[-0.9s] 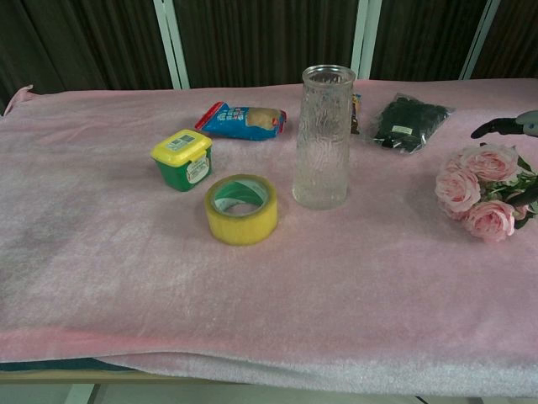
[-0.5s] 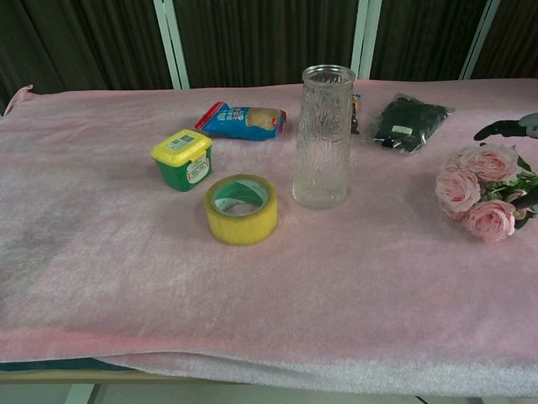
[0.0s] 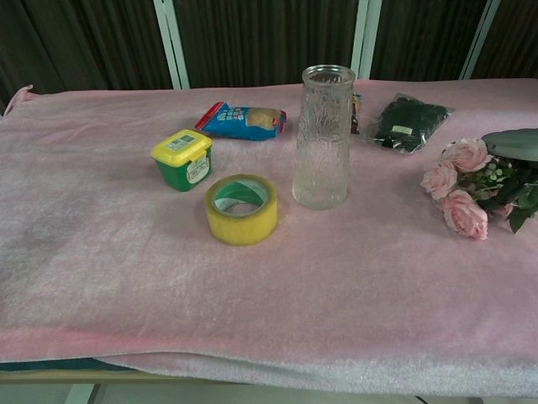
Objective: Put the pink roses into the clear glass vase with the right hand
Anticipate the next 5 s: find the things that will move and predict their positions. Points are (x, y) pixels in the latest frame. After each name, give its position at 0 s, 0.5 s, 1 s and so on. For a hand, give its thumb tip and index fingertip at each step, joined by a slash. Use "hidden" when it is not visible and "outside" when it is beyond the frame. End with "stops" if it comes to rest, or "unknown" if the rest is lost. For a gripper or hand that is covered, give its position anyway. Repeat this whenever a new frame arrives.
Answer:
pink rose bouquet: (486, 187) (497, 139) (498, 58) (420, 17) (344, 17) (335, 16) (330, 13) (328, 29) (325, 35) (322, 37) (319, 39)
right robot hand: (498, 200)/(481, 165) (491, 153)/(489, 123) outside outside outside outside outside outside (355, 19)/(338, 3) outside outside

